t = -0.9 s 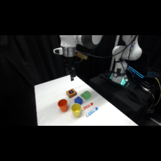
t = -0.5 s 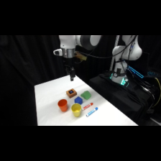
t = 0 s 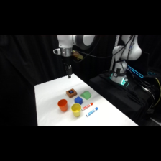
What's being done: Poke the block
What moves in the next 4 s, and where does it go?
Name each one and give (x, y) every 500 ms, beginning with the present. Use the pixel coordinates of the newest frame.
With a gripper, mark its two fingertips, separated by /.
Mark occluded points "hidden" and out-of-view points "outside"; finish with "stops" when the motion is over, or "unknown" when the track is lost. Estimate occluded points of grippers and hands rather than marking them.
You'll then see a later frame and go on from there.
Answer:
black robot gripper: (70, 78)/(68, 75) (68, 77)/(68, 76) (68, 80)/(67, 80) (68, 85)/(68, 84) (70, 89)/(70, 89) (71, 91)/(71, 90) (71, 88)/(71, 87) (70, 83)/(70, 83) (70, 78)/(70, 78)

